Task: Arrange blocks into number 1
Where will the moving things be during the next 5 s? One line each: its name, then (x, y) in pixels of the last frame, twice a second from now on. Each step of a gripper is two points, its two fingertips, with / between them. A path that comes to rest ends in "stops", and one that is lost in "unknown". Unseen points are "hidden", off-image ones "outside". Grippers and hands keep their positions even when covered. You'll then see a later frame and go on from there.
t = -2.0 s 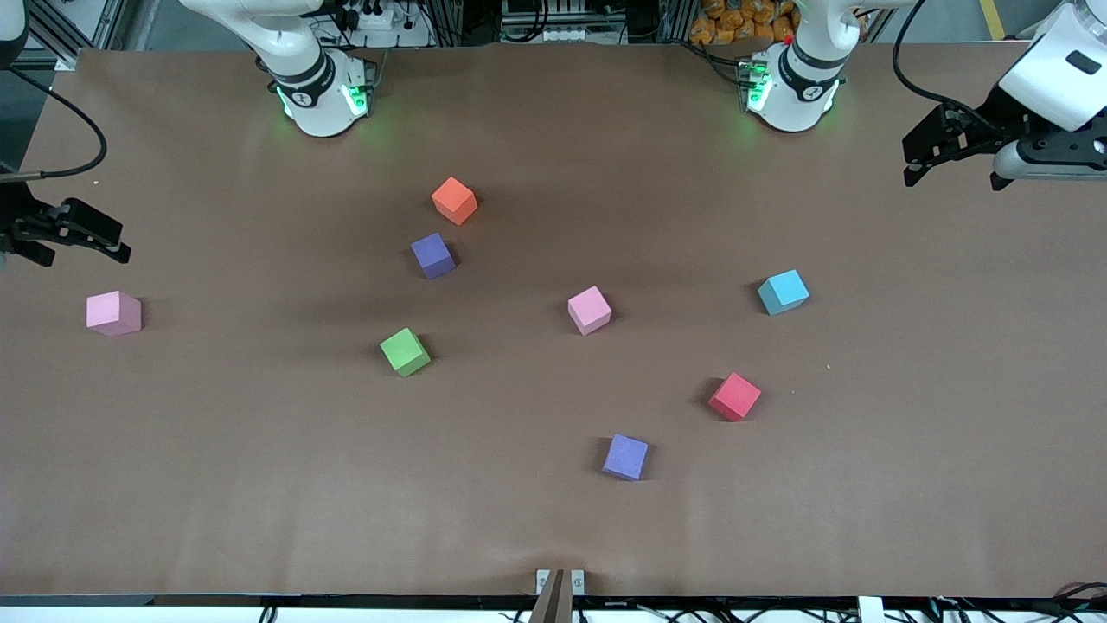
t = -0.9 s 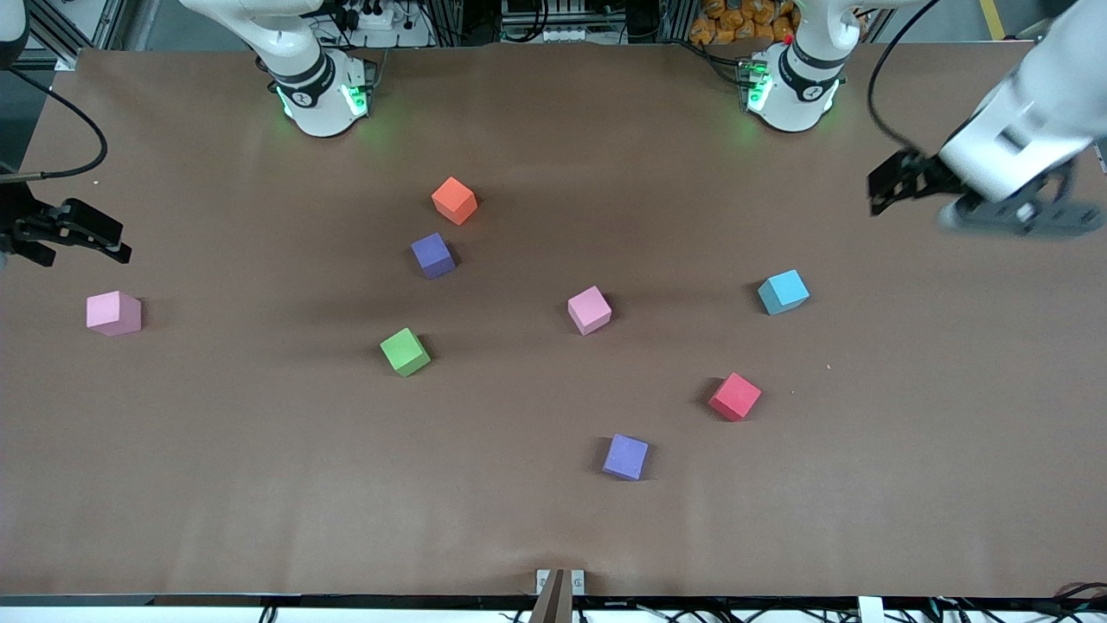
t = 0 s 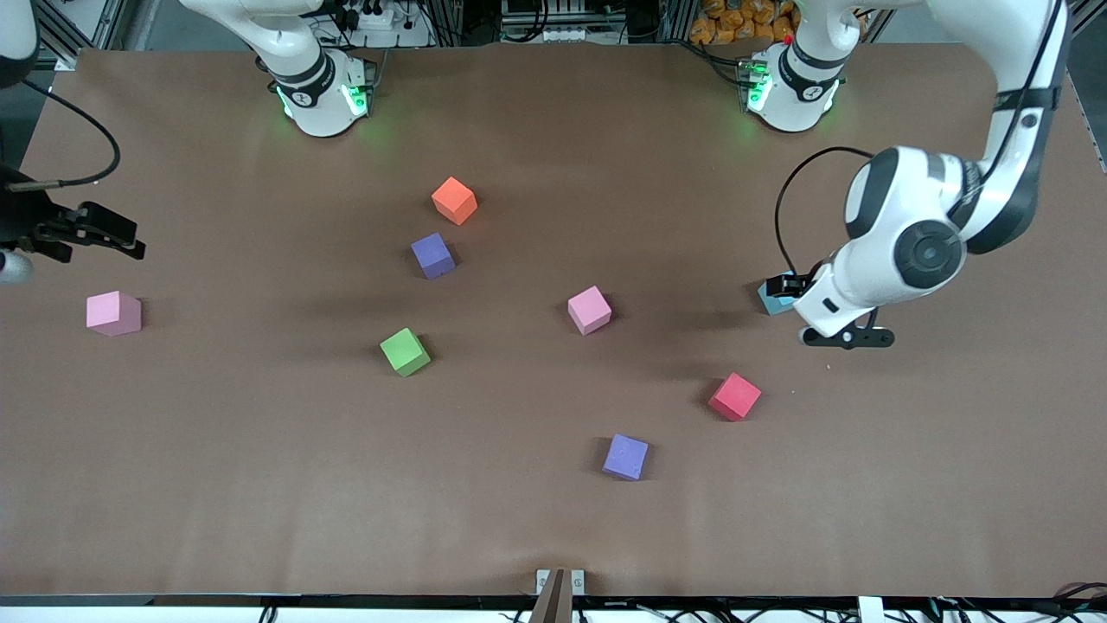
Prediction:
green block: (405, 351) (405, 351) (405, 351) (405, 351) (405, 351) (405, 351) (405, 351) (405, 351) (423, 332) (489, 269) (548, 197)
robot's left gripper: (778, 293)/(831, 293) (764, 299)/(812, 293) (762, 291)/(808, 285) (762, 288)/(807, 283) (772, 291)/(800, 287) (776, 301)/(805, 297) (779, 316)/(807, 312) (749, 312)/(777, 310) (752, 316)/(780, 315) (752, 321)/(780, 319) (753, 325)/(782, 323)
robot's right gripper: (76, 257)/(143, 254) (124, 264)/(187, 259) (207, 257)/(268, 249) (303, 269)/(359, 259) (348, 307)/(399, 295) (377, 339)/(423, 323) (378, 354)/(422, 335) (375, 368)/(416, 349) (401, 344)/(429, 334) (474, 269)/(504, 268) (528, 201)/(556, 200)

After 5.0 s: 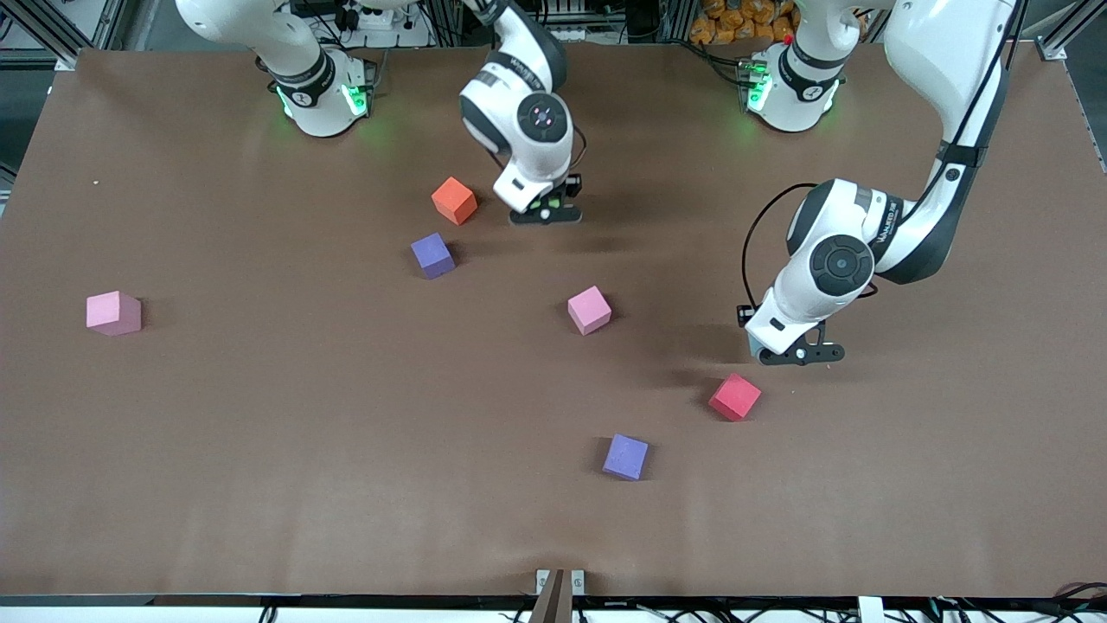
cyan block: hidden (707, 315) (674, 286) (657, 272) hidden hidden hidden (548, 222) (547, 219) (547, 214) (547, 208)
robot's left gripper: (753, 325)/(782, 323) (701, 310)/(730, 306) (640, 263)/(669, 262) (640, 260)/(669, 258) (567, 228)/(594, 225) (545, 231)/(569, 228) (539, 222)/(564, 220) (536, 214)/(560, 213) (537, 209)/(561, 208) (537, 203)/(560, 202) (531, 197)/(565, 197)
robot's right gripper: (527, 203)/(555, 201) (538, 186)/(564, 186) (532, 187)/(567, 190) (505, 184)/(551, 186) (422, 220)/(472, 228) (341, 268)/(392, 268) (299, 288)/(351, 286) (299, 289)/(351, 286) stops

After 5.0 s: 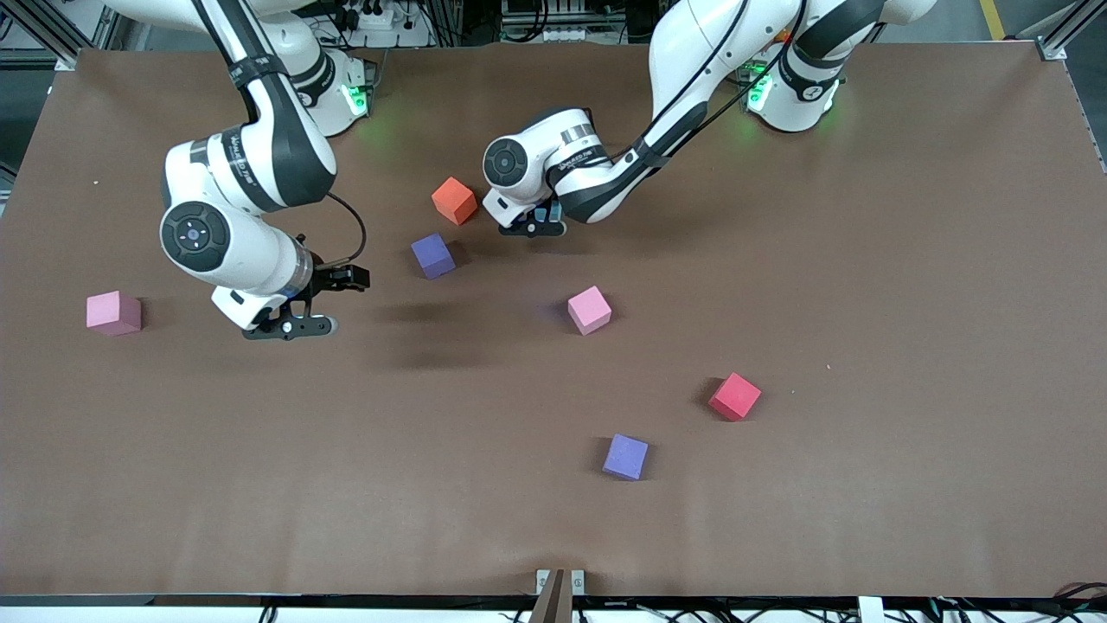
dark purple block: (432, 254) (432, 254) (432, 254) (432, 254) (432, 254) (433, 255) (440, 260) (459, 266) (497, 264) (528, 261) (540, 248)
pink block: (588, 310) hidden hidden hidden hidden hidden hidden (629, 334) stops
robot's left gripper: (531, 197)/(565, 197) (537, 242)/(581, 236) (575, 300)/(618, 283) (575, 319)/(614, 297) (577, 323)/(615, 301) (585, 324)/(610, 310) (600, 334)/(627, 322) (614, 344)/(642, 333) stops
robot's right gripper: (308, 290)/(359, 286) (316, 288)/(367, 282) (393, 265)/(438, 250) (407, 254)/(449, 238) (412, 258)/(453, 240) (413, 263)/(453, 246) (422, 265)/(447, 255) (434, 270)/(462, 266) (484, 258)/(510, 260) (518, 250)/(543, 255) (533, 242)/(558, 245)

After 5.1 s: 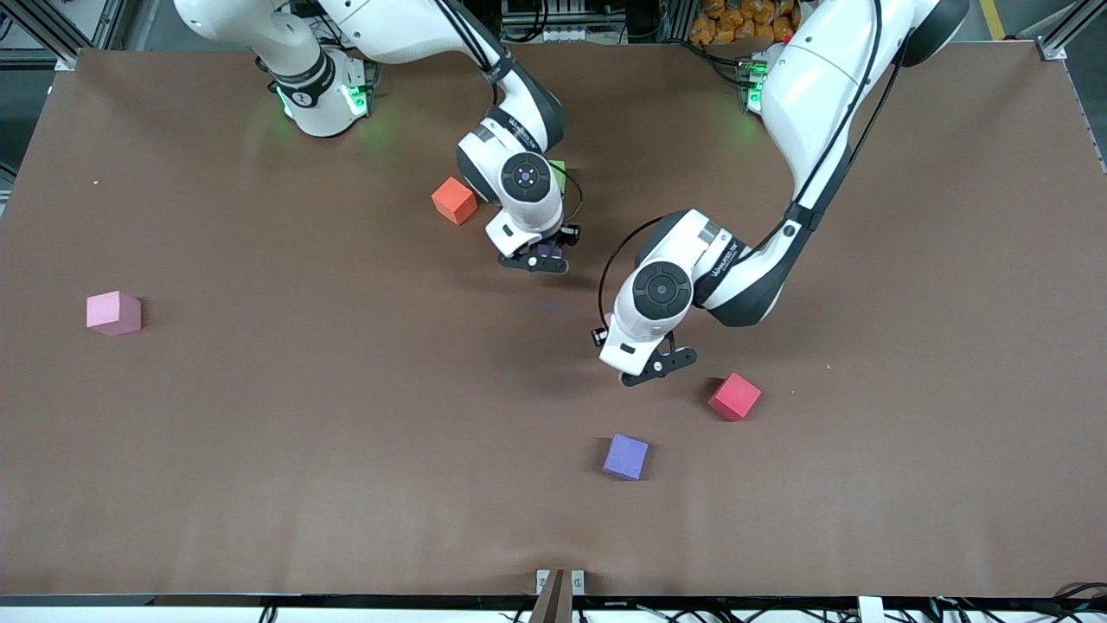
pink block: (624, 331) (624, 331) (624, 329) (624, 329) hidden hidden hidden (557, 282) (551, 277) (543, 270) (542, 266)
robot's left gripper: (612, 340)/(640, 329) (612, 339)/(640, 329) (611, 339)/(639, 328) (611, 338)/(639, 328) (610, 337)/(638, 327) (603, 331)/(631, 321) (573, 304)/(601, 298) (539, 281)/(567, 278) (532, 275)/(559, 273) stops
robot's right gripper: (533, 241)/(558, 244) (531, 242)/(556, 245) (528, 241)/(553, 244) (529, 239)/(554, 242) (528, 238)/(556, 241) (514, 242)/(557, 246) (453, 232)/(502, 233) (389, 225)/(441, 228) (331, 210)/(385, 217) stops

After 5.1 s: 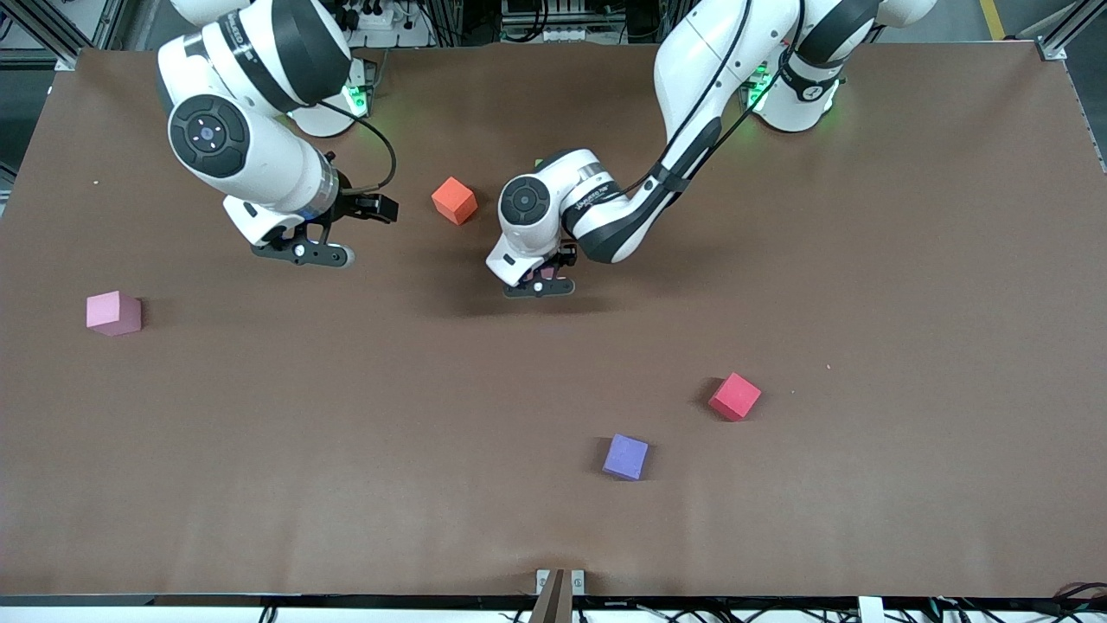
robot's left gripper: (527, 269)/(555, 266) (521, 274)/(563, 271) (583, 315)/(631, 301) (705, 334)/(758, 313) (810, 326)/(867, 308) (865, 283)/(930, 280) (958, 211)/(1031, 214) (958, 203)/(1031, 201) (922, 220)/(992, 210) (924, 233)/(993, 226) (924, 233)/(993, 226)
robot's right gripper: (331, 210)/(386, 217) (331, 210)/(386, 217) (344, 205)/(398, 211) (421, 184)/(469, 178) (435, 180)/(477, 166) (441, 185)/(477, 162) (441, 197)/(473, 171) (440, 207)/(470, 181) (441, 211)/(469, 184) (444, 212)/(465, 192) (437, 204)/(458, 186)

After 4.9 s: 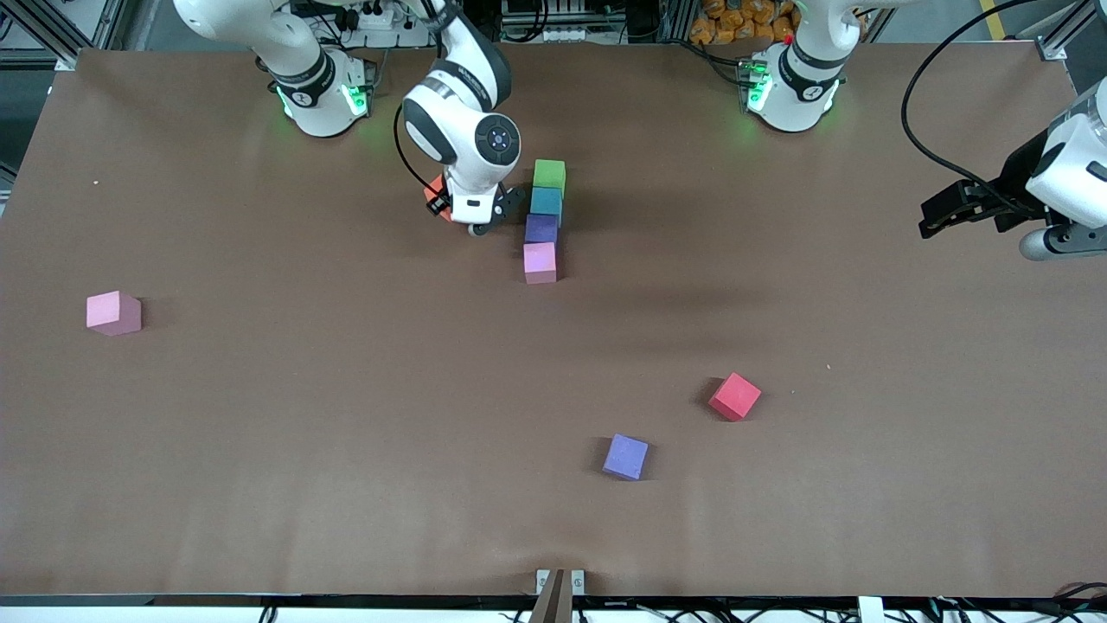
orange block: (446, 197) hidden (486, 253) (509, 288) (519, 305) (526, 308) (532, 306) (539, 304) hidden hidden hidden
robot's right gripper: (438, 206)/(458, 189) (441, 206)/(467, 192) (460, 245)/(490, 238) (489, 283)/(519, 281) (501, 305)/(529, 306) (508, 306)/(536, 307) (515, 309)/(543, 310) (526, 303)/(553, 304) (524, 301)/(552, 301) stops

